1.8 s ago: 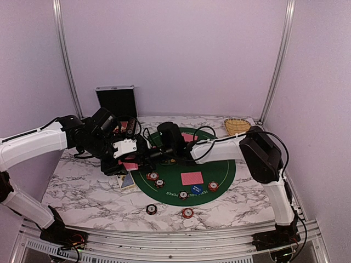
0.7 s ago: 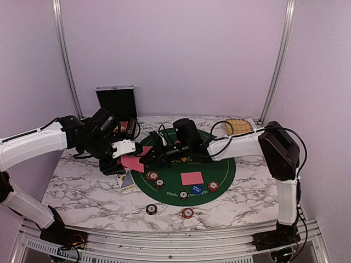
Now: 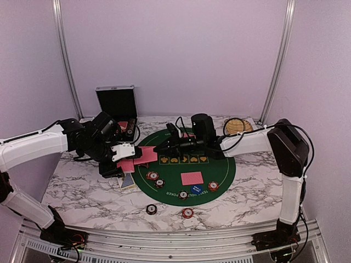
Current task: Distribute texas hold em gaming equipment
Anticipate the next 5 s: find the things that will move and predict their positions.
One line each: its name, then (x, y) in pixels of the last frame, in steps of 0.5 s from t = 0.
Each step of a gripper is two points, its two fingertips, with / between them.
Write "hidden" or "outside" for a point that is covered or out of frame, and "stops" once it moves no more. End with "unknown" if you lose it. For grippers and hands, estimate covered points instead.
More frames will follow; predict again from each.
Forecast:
red-backed playing card: (145, 156) (155, 141) (152, 143) (149, 145) (146, 147) (146, 149) (146, 150) (146, 150) (146, 150) (146, 150) hidden
robot's right gripper: (155, 150)/(155, 150) (165, 136)/(165, 136) (160, 139)/(160, 139) (157, 141)/(157, 141) (152, 144)/(153, 145) (153, 143)/(159, 146) (153, 142)/(163, 148) (135, 156)/(143, 164) (132, 154)/(139, 164) (123, 153)/(129, 163) (115, 156)/(121, 166)

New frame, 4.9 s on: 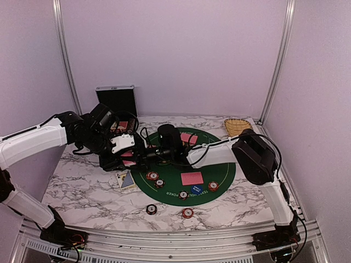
red-backed playing card: (127, 158) (128, 159) (128, 160) (132, 159) (134, 158) (144, 154) (170, 134) (190, 125) (193, 132) (194, 134) (196, 136)
robot's right gripper: (117, 157)/(124, 167) (116, 159)/(122, 167) (125, 157)/(129, 163) (130, 156)/(133, 159) (136, 156)/(138, 157) (144, 149)/(144, 150) (170, 133)/(170, 133) (195, 119)/(195, 119) (196, 127)/(196, 127) (197, 127)/(197, 128) (197, 130)/(203, 134)

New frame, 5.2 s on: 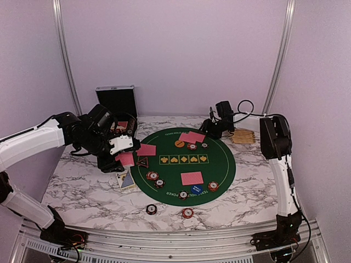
red-backed playing card: (196, 137) (196, 137) (195, 137) (188, 136) stops
robot's right gripper: (199, 131)/(206, 136) (199, 131)/(207, 135) (195, 134)/(203, 138) (189, 134)/(196, 138) (186, 126)/(197, 132) (153, 151)/(162, 159) (137, 154)/(145, 163) (125, 154)/(132, 163) (117, 156)/(124, 165) (119, 158)/(125, 166) (130, 155)/(133, 159)

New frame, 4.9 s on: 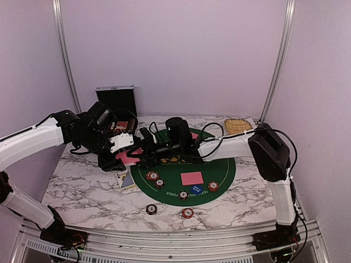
red-backed playing card: (129, 157) (132, 157) (135, 156) (165, 159) (187, 167) (196, 174) (198, 176) (199, 177) (199, 178) (201, 180) (201, 181)
robot's right gripper: (129, 155)/(133, 161) (135, 153)/(136, 155) (140, 151)/(140, 151) (166, 150)/(166, 150) (192, 164)/(192, 164) (198, 171)/(198, 171) (201, 172)/(206, 173) (200, 163)/(209, 164) (178, 168)/(185, 168) (184, 174)/(191, 174) (175, 162)/(187, 164)

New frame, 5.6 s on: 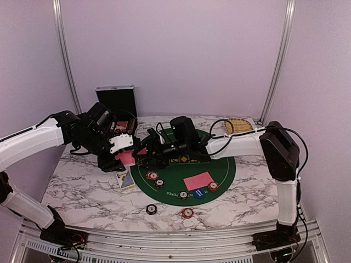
red-backed card deck: (126, 158) (126, 159) (126, 159) (126, 159) (126, 160) (125, 160) (125, 159) (125, 159) (125, 160) (124, 162) (122, 165)
red-backed black-pip playing card: (126, 158) (126, 158) (126, 158) (126, 158) (128, 159) (129, 158) (129, 158) (130, 158) (132, 157) (151, 153) (168, 144)
robot's left gripper: (122, 155)/(124, 170) (122, 155)/(124, 170) (122, 156)/(124, 170) (121, 156)/(124, 170) (121, 156)/(124, 171) (121, 156)/(123, 171) (121, 156)/(123, 171) (121, 156)/(123, 171) (121, 156)/(123, 170) (120, 159)/(122, 173) (117, 162)/(119, 176)
robot's right gripper: (134, 155)/(143, 163) (126, 154)/(133, 164) (116, 156)/(122, 166) (117, 160)/(123, 169) (129, 158)/(133, 163) (136, 156)/(138, 158) (139, 155)/(140, 158) (136, 155)/(137, 158) (138, 155)/(138, 155) (163, 150)/(163, 150) (175, 141)/(175, 141)

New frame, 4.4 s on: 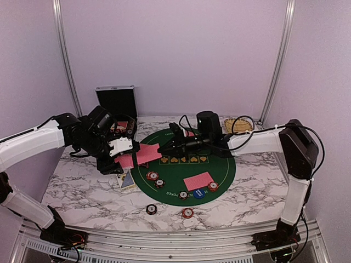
red-backed card deck: (124, 162) (122, 165) (120, 165) (119, 164) stops
red-backed black-pip playing card: (149, 154) (167, 145) (176, 137) hidden hidden hidden hidden hidden hidden (169, 163) (169, 163)
robot's left gripper: (120, 158)/(122, 173) (118, 161)/(120, 176) (115, 162)/(118, 176) stops
robot's right gripper: (159, 151)/(159, 151) (175, 142)/(175, 142) (182, 136)/(182, 136) (177, 134)/(177, 134) (170, 141)/(170, 141) (170, 153)/(170, 153) (170, 162)/(170, 162) (170, 171)/(170, 170) (168, 170)/(170, 164) (169, 166)/(175, 151) (167, 116)/(185, 108)

